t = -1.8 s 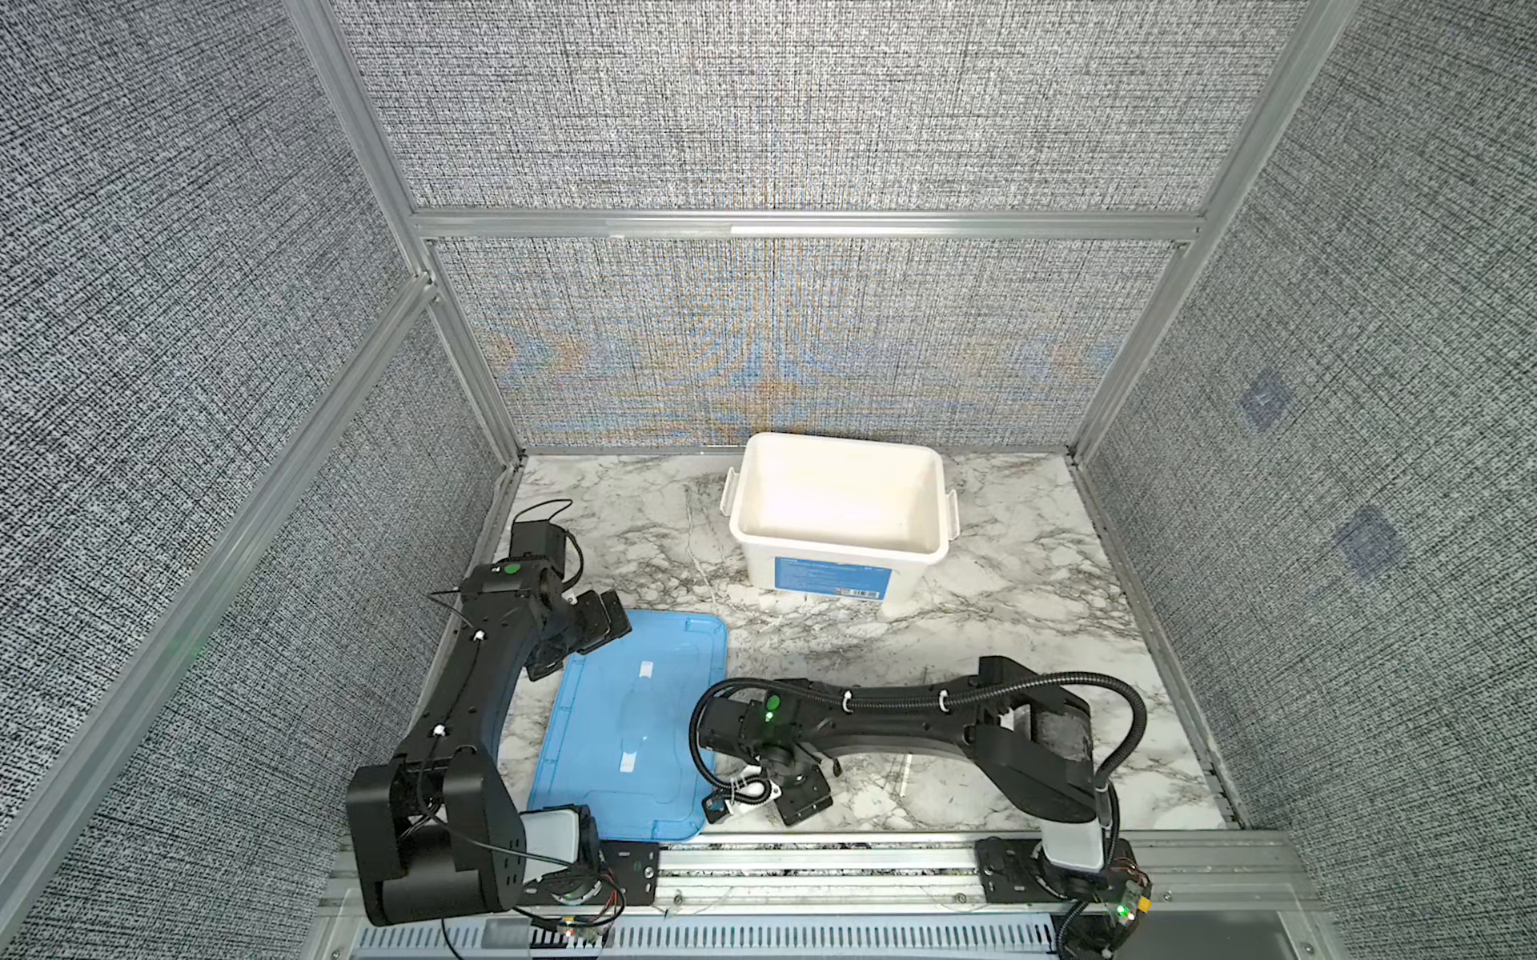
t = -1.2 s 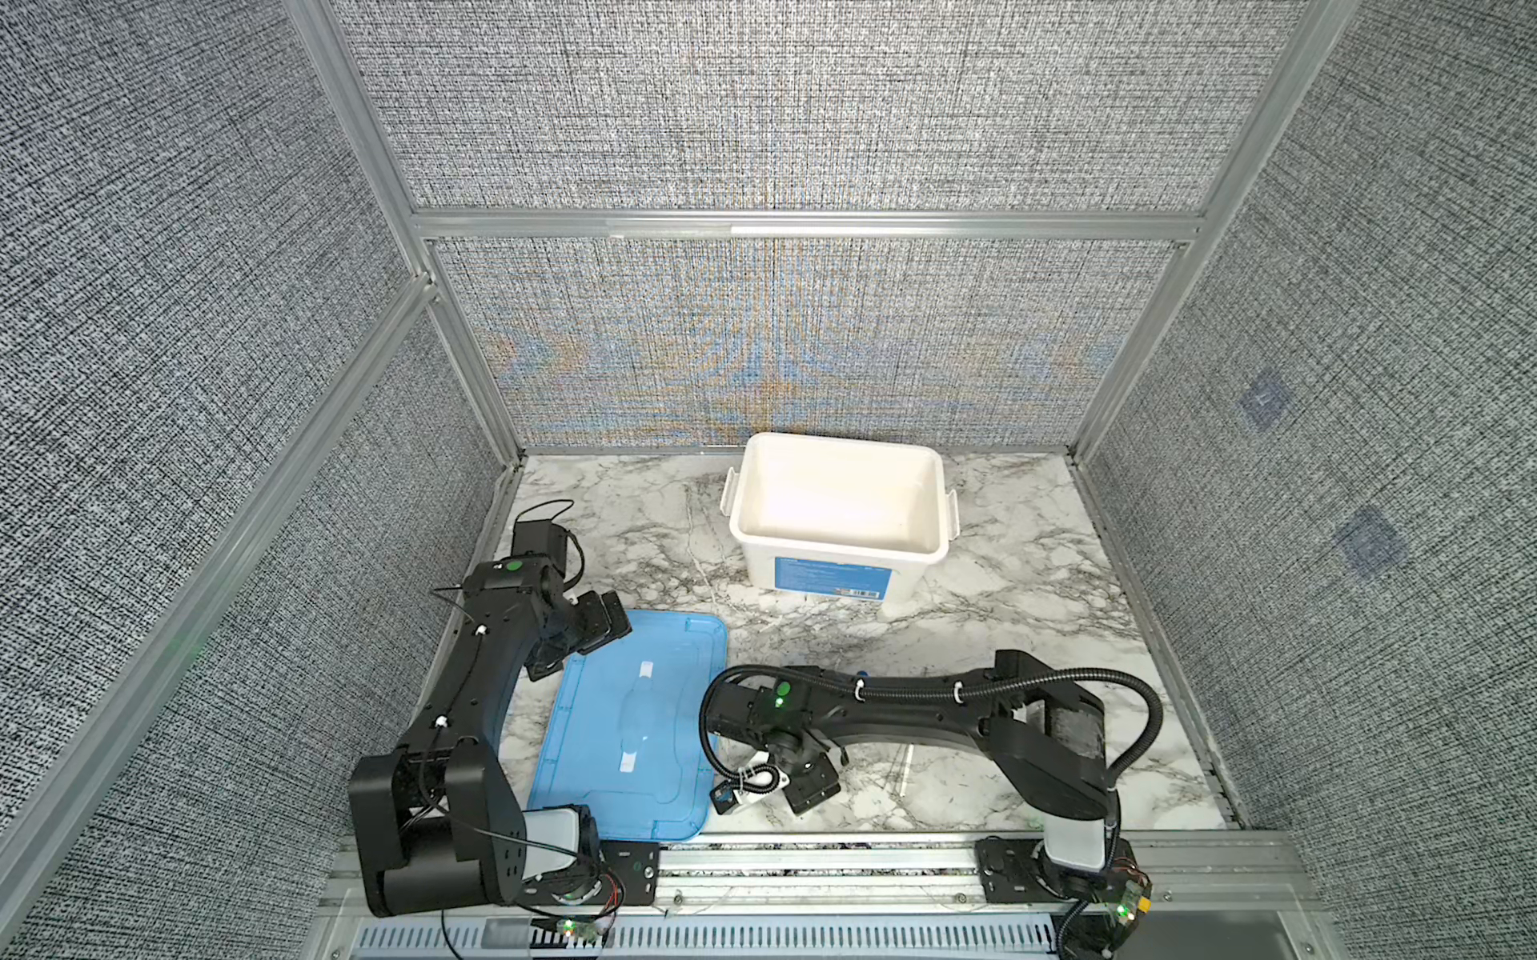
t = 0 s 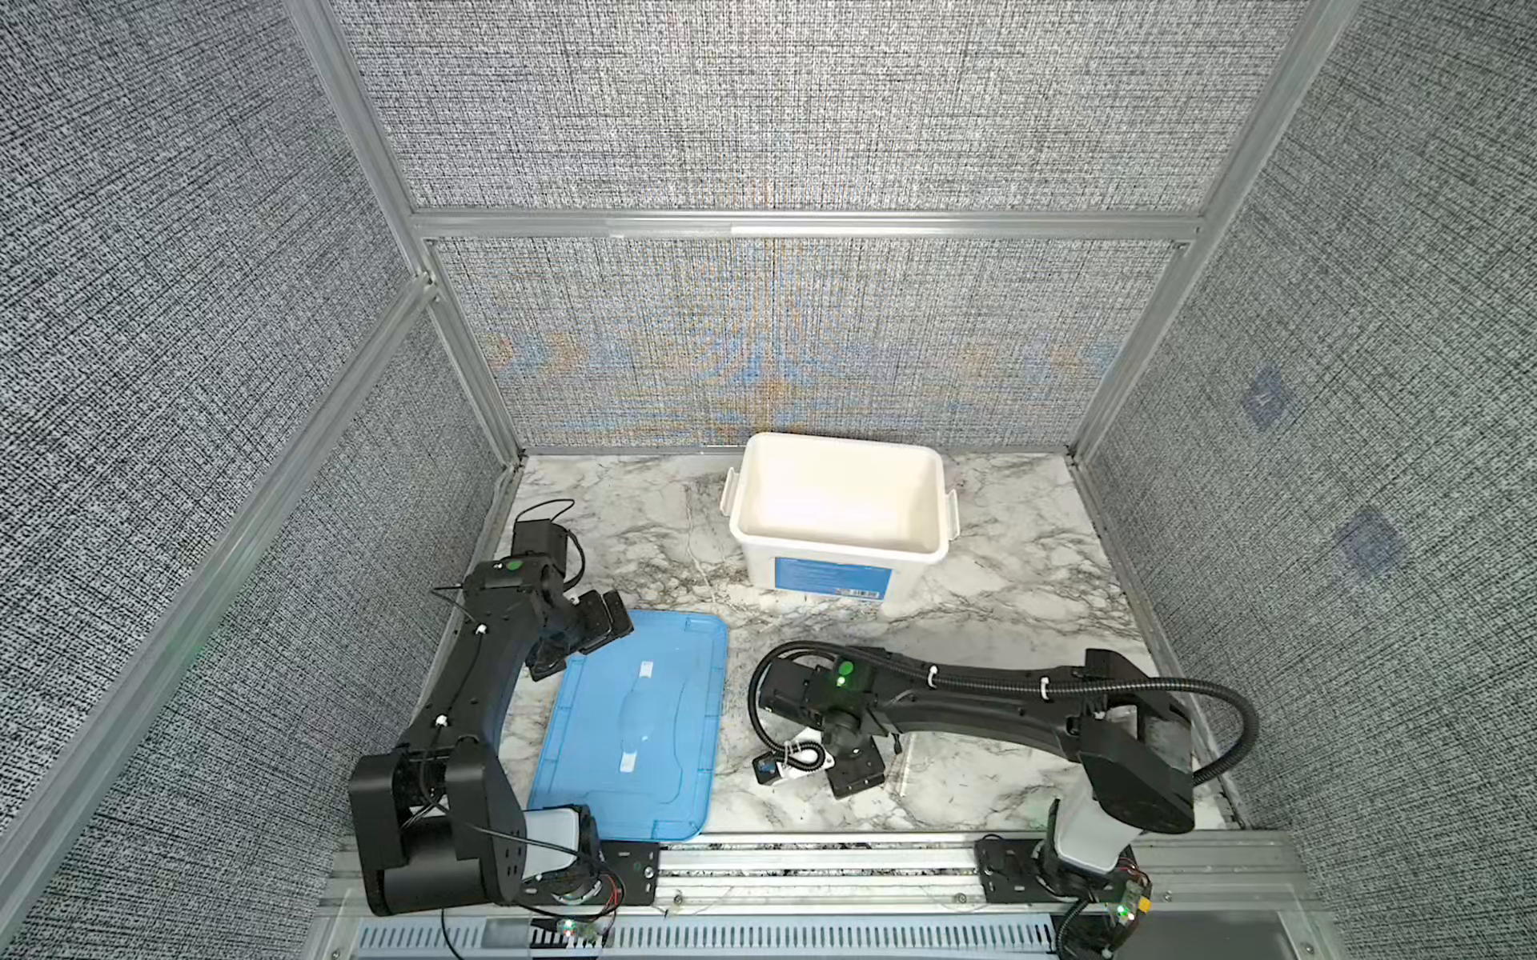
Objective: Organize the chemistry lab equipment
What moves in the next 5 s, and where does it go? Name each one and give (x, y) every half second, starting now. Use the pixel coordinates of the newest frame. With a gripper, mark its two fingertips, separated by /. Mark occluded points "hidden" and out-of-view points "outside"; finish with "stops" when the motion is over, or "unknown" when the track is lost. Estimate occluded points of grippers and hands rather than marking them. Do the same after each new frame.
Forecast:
robot's left gripper: (567, 663)/(627, 632) (567, 662)/(627, 630) (566, 657)/(626, 626) (569, 653)/(628, 621) (587, 652)/(642, 619) (612, 650)/(660, 616) (624, 654)/(669, 618) stops
robot's right gripper: (851, 783)/(832, 735) (875, 766)/(861, 717) (893, 748)/(885, 700) (921, 717)/(922, 671) (952, 698)/(963, 657) (983, 682)/(1004, 648) (1011, 666)/(1038, 639) (1037, 648)/(1067, 626) (1052, 662)/(1087, 645) (1057, 672)/(1095, 659) (1065, 670)/(1105, 660)

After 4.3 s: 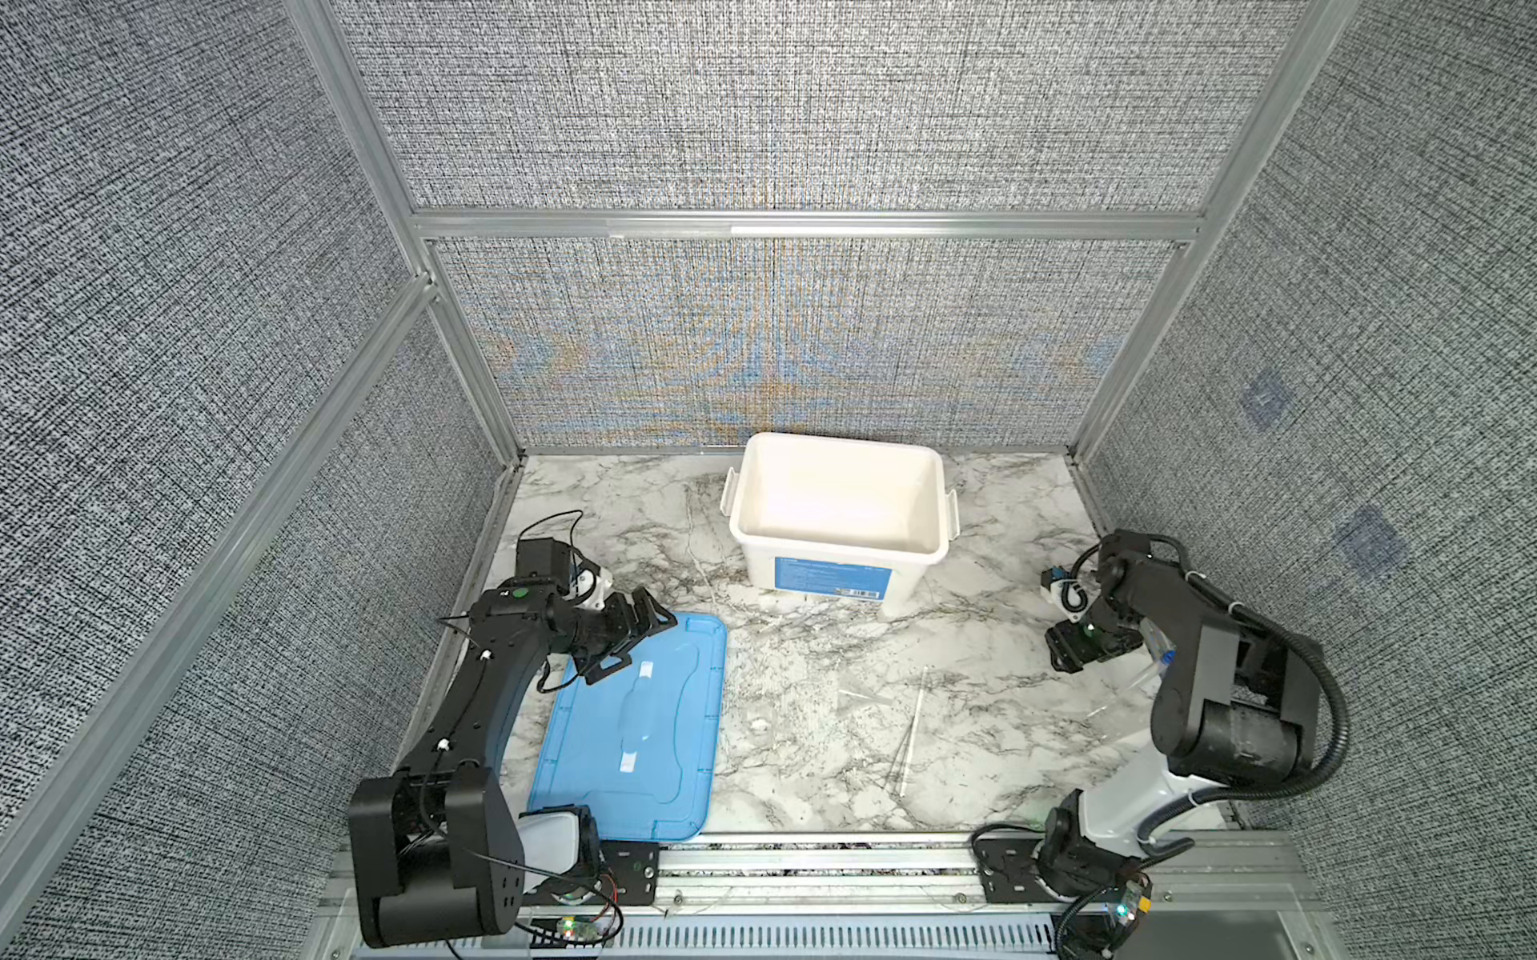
robot's left gripper: (632, 658)/(675, 622) (632, 658)/(674, 623) (629, 659)/(672, 624) (626, 659)/(670, 624) (624, 658)/(669, 622) (616, 644)/(662, 608) (616, 643)/(662, 609) (650, 633)/(699, 603) (673, 563)/(722, 541) (660, 557)/(713, 538) (590, 555)/(650, 529)
robot's right gripper: (1057, 666)/(1094, 651) (1066, 671)/(1105, 661) (1060, 670)/(1101, 659) (1049, 665)/(1103, 651) (1042, 635)/(1094, 617) (965, 591)/(1010, 556) (920, 581)/(978, 557) (890, 585)/(948, 579) (874, 549)/(927, 549) (822, 551)/(866, 540) (769, 653)/(802, 625)

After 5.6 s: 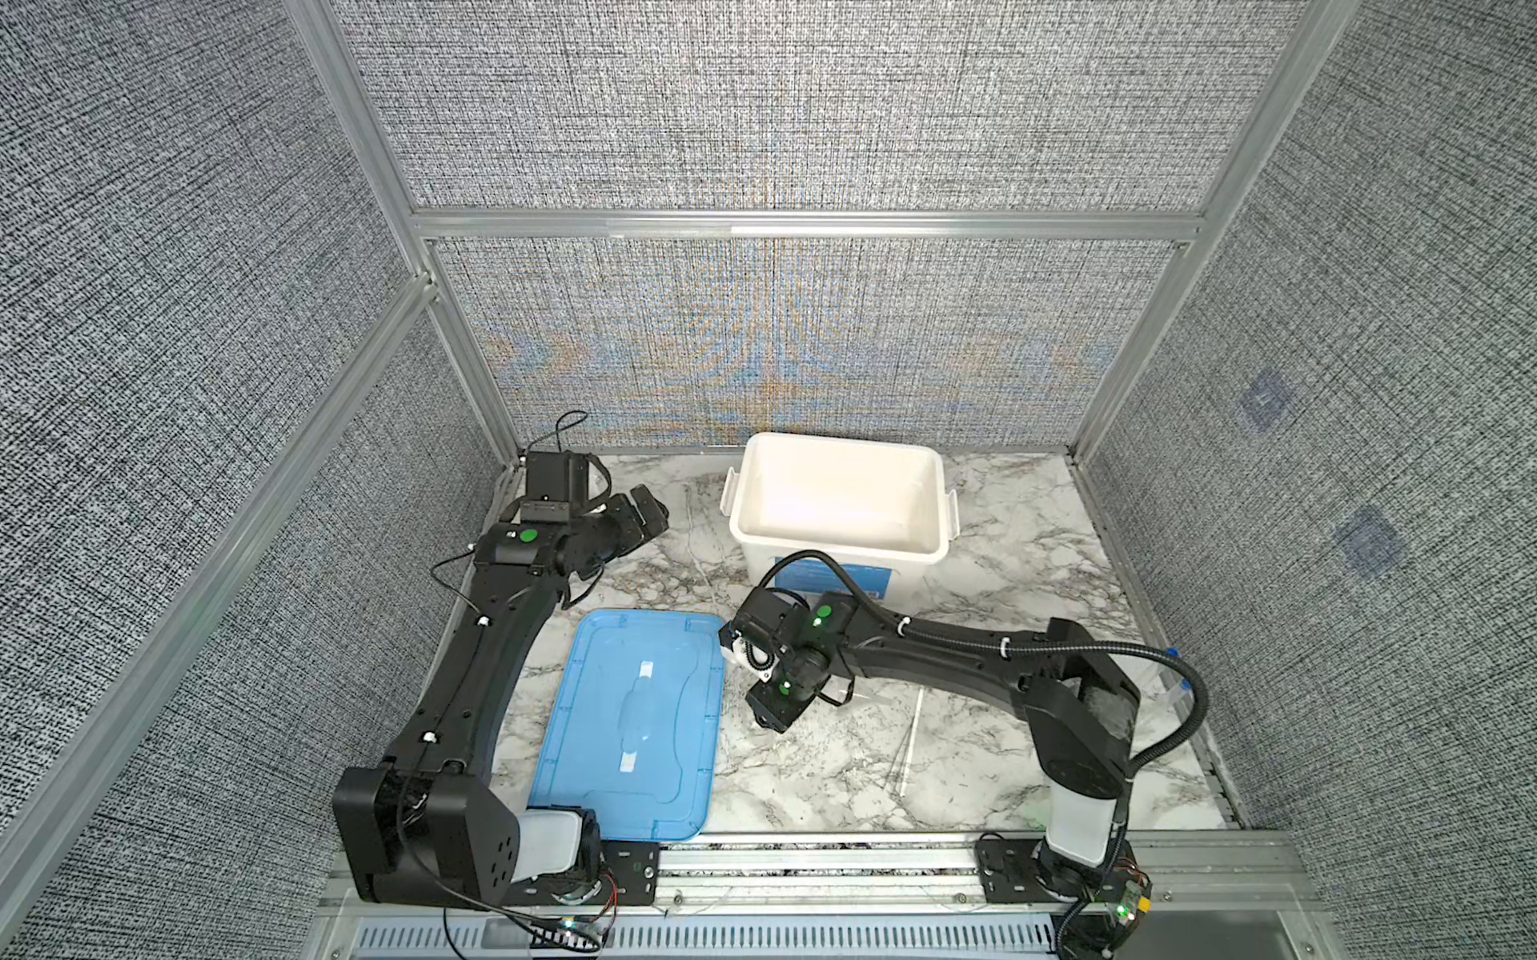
small clear glass flask: (759, 718) (755, 716) (780, 645) (835, 543) (853, 526) hidden hidden hidden hidden hidden hidden
robot's left gripper: (613, 545)/(665, 512) (624, 562)/(672, 527) (635, 573)/(678, 537) (691, 549)/(741, 525) (711, 546)/(763, 528) (709, 551)/(762, 533) (704, 554)/(758, 537) (702, 549)/(757, 532) (692, 553)/(749, 537) (663, 545)/(725, 530) (628, 545)/(693, 528)
robot's right gripper: (761, 721)/(780, 700) (759, 705)/(760, 704) (783, 648)/(784, 647) (858, 492)/(859, 491) (874, 514)/(875, 513) (880, 548)/(881, 547) (888, 560)/(889, 559) (884, 555)/(894, 550) (879, 525)/(901, 516) (867, 528)/(894, 515) (851, 640)/(874, 617)

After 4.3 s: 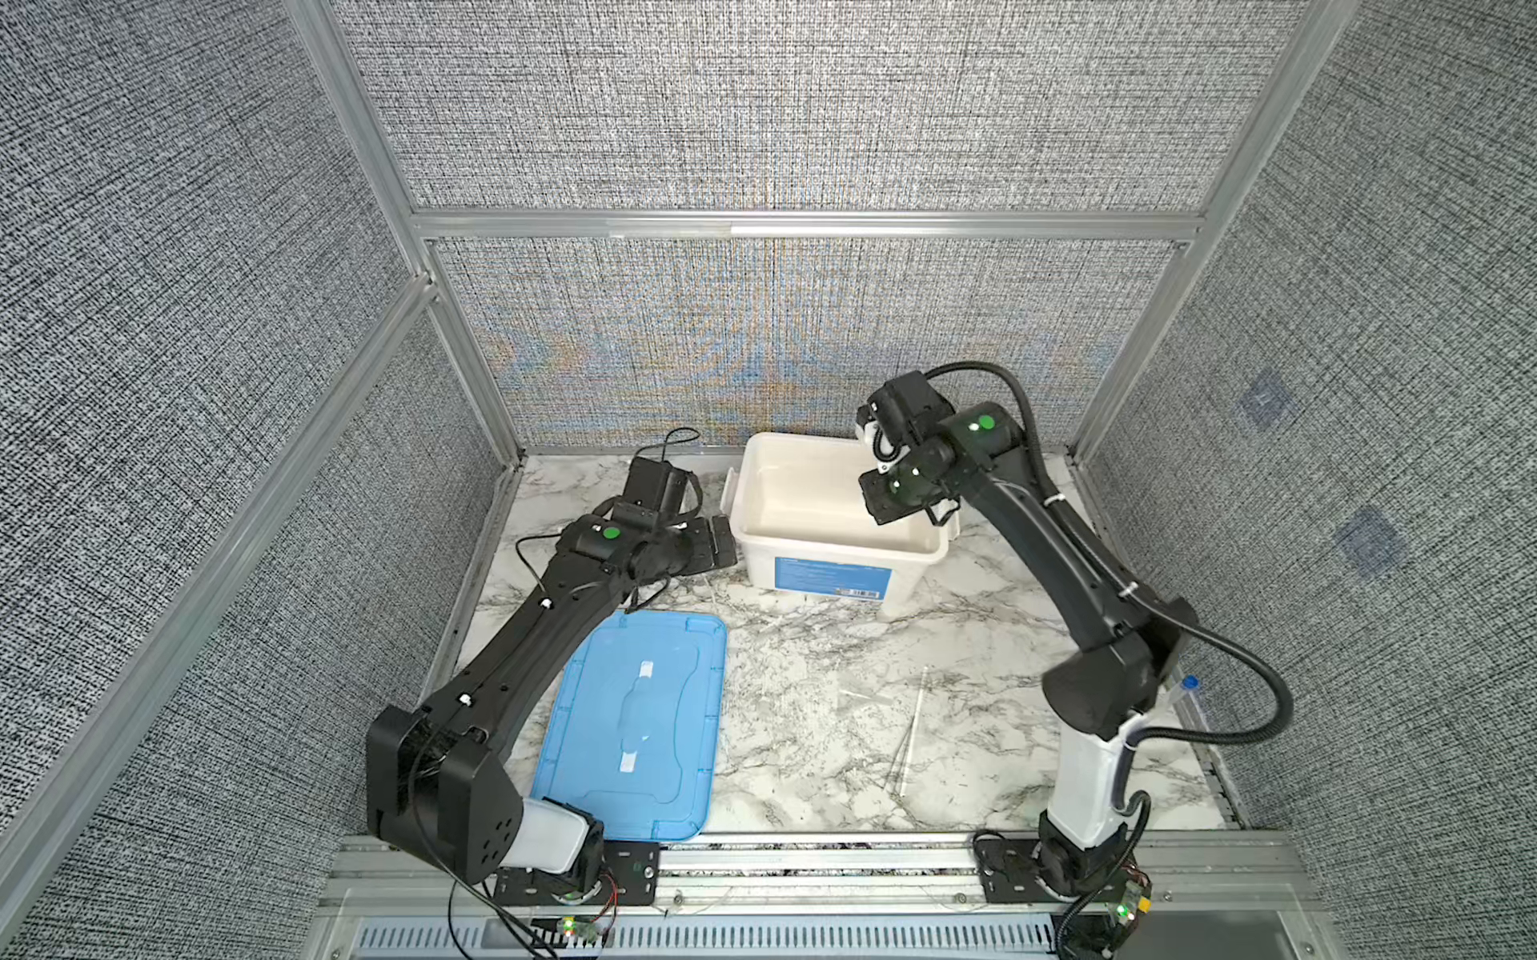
clear funnel: (843, 696) (843, 696) (843, 696) (840, 695) (822, 641) (799, 542) (782, 513) (776, 521) hidden hidden hidden
robot's left gripper: (672, 558)/(732, 543) (637, 544)/(701, 528) (626, 549)/(690, 531) (628, 554)/(691, 535) (626, 547)/(690, 528) (627, 543)/(691, 525) (634, 558)/(697, 540) stops
robot's right gripper: (871, 507)/(897, 497) (851, 616)/(875, 593) (833, 681)/(860, 668) (857, 687)/(866, 685) (843, 647)/(844, 647) (816, 514)/(817, 514) (777, 505)/(778, 504) (787, 510)/(788, 510) (785, 525)/(786, 524) (780, 517)/(792, 508) (798, 464)/(814, 454)

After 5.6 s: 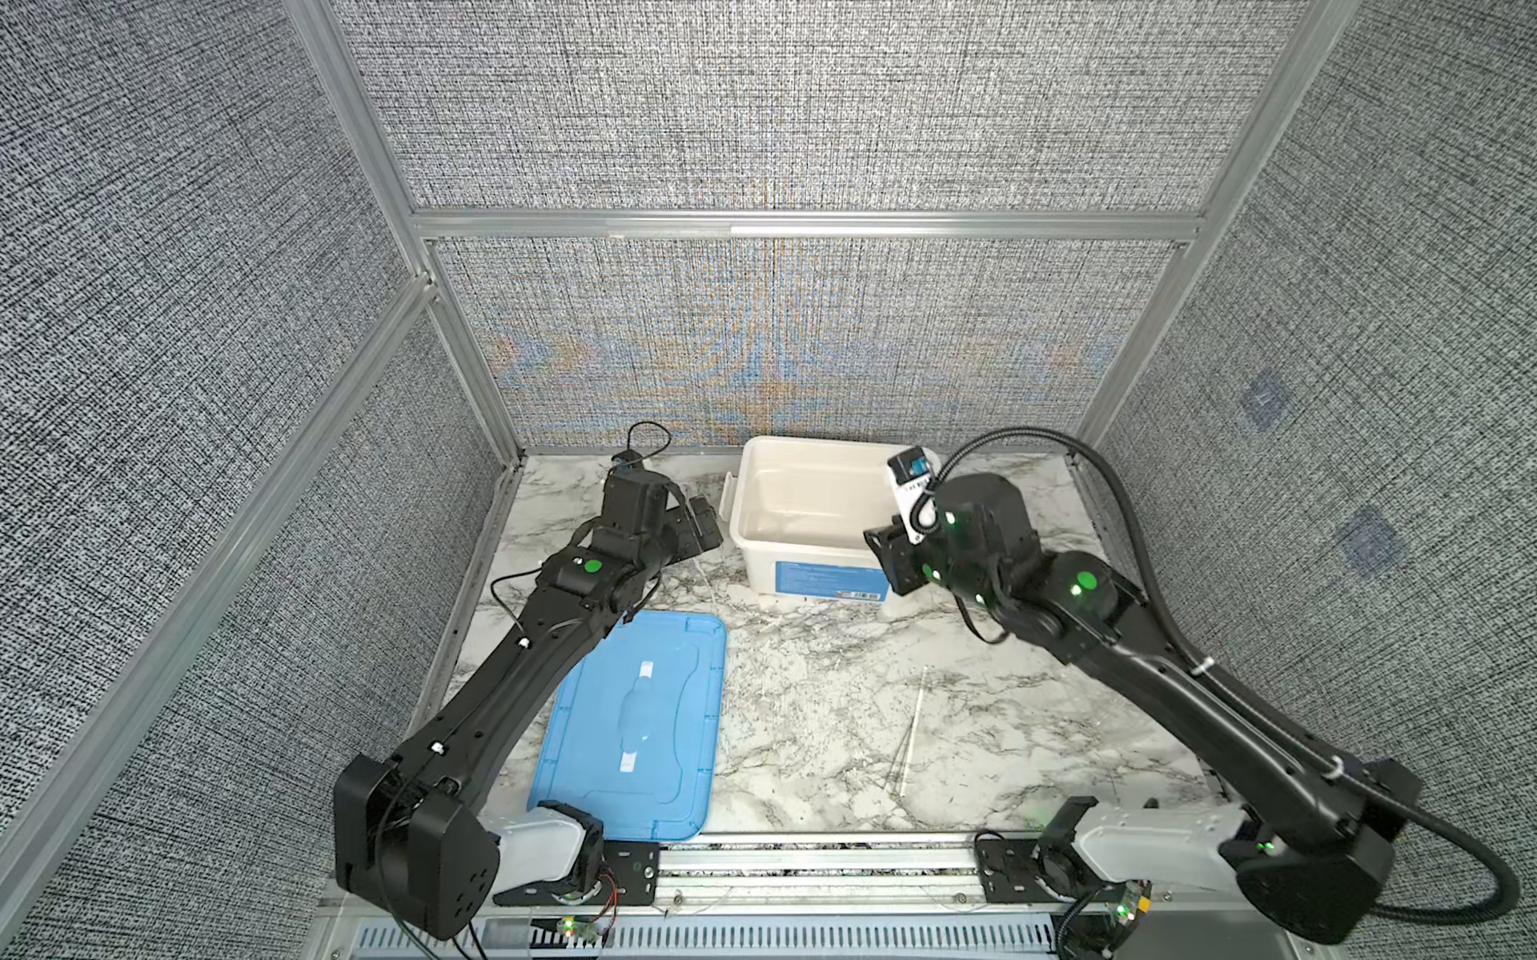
thin white rod: (913, 734) (913, 734) (913, 734) (915, 736) (930, 741) (962, 749) (985, 755) (998, 757) (1011, 760) stops
thin metal tweezers: (898, 758) (898, 758) (898, 758) (898, 758) (899, 760) (898, 758) (883, 712) (862, 625) (842, 539) (832, 521) (831, 538)
robot's left gripper: (652, 533)/(711, 511) (648, 518)/(707, 495) (642, 526)/(701, 503) (636, 534)/(697, 512) (635, 539)/(696, 518) (633, 543)/(694, 521) (634, 541)/(694, 519) (633, 541)/(694, 518) (612, 547)/(675, 523) (602, 555)/(666, 531) (601, 559)/(666, 535)
robot's right gripper: (868, 533)/(893, 522) (898, 676)/(924, 671) (896, 735)/(914, 735) (886, 751)/(905, 752) (887, 756)/(905, 756) (895, 755)/(896, 755) (882, 718)/(884, 718) (878, 584)/(879, 584) (856, 502)/(857, 502) (837, 540)/(837, 539) (838, 557)/(838, 557)

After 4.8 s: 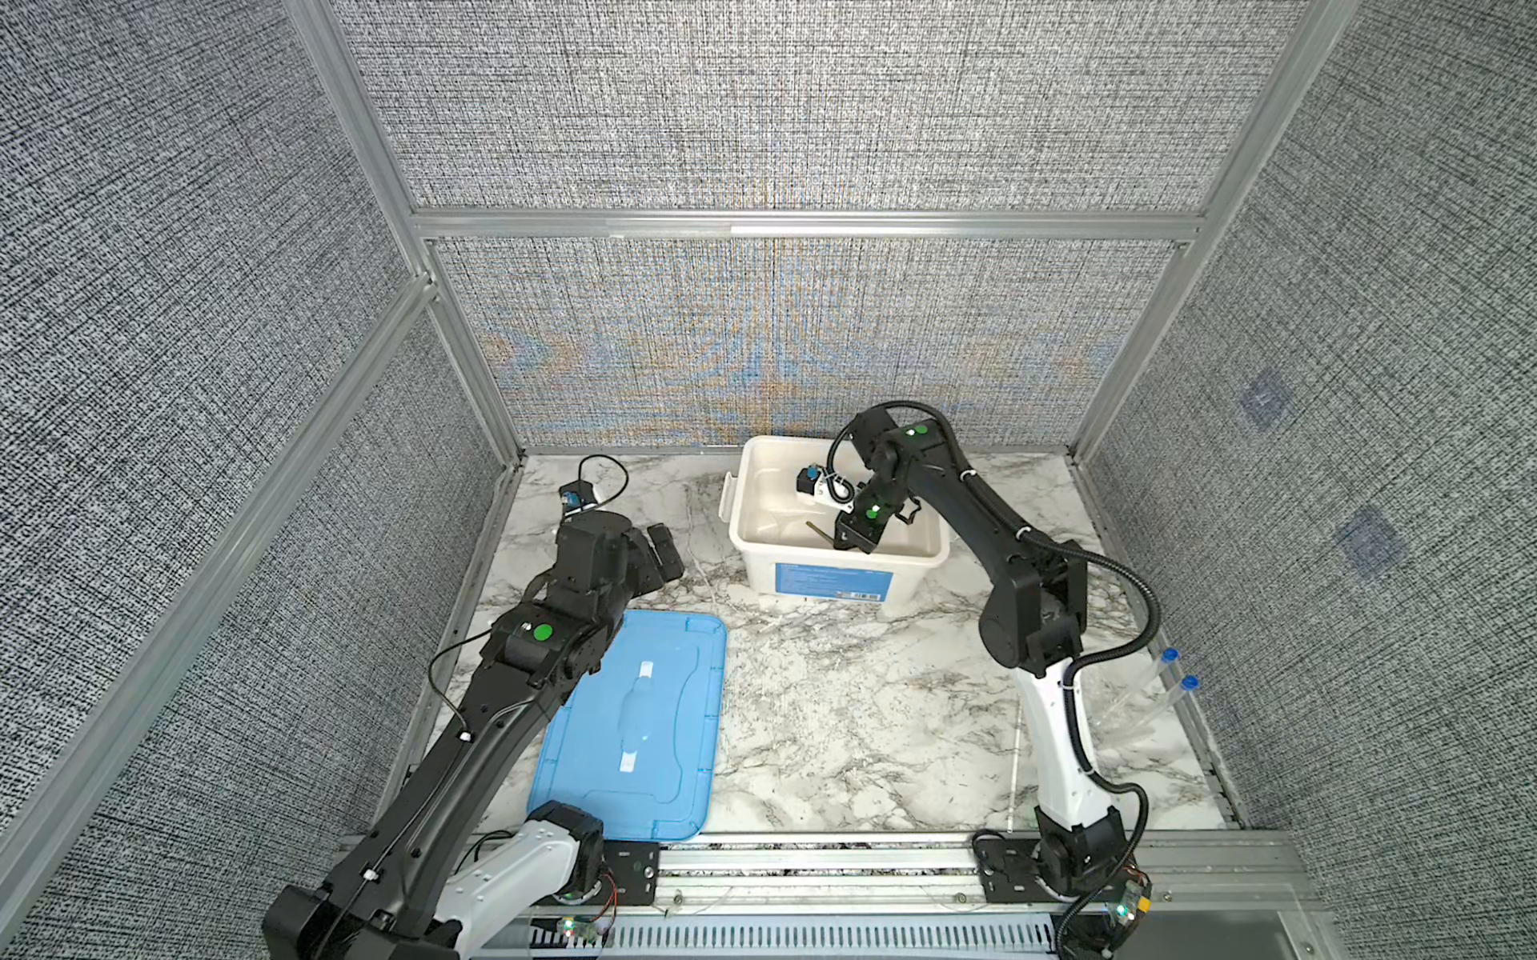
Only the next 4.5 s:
thin white rod: (1016, 763) (1016, 763) (1016, 763) (1016, 763) (1016, 763) (1016, 763) (1016, 763) (1010, 760) (981, 744) (961, 734)
robot's left gripper: (601, 557)/(666, 533) (602, 559)/(666, 536) (604, 559)/(668, 535) (602, 568)/(666, 545) (614, 564)/(676, 541) (636, 562)/(694, 540) (638, 564)/(696, 542) (635, 564)/(693, 542) (625, 568)/(684, 546) (621, 569)/(681, 546)
robot's right gripper: (838, 547)/(838, 547) (841, 561)/(841, 560) (838, 570)/(839, 563) (841, 538)/(844, 525) (871, 493)/(882, 474) (936, 552)/(1004, 539) (975, 697)/(1038, 734) (989, 756)/(1007, 772) (961, 761)/(969, 766) (948, 752)/(952, 754)

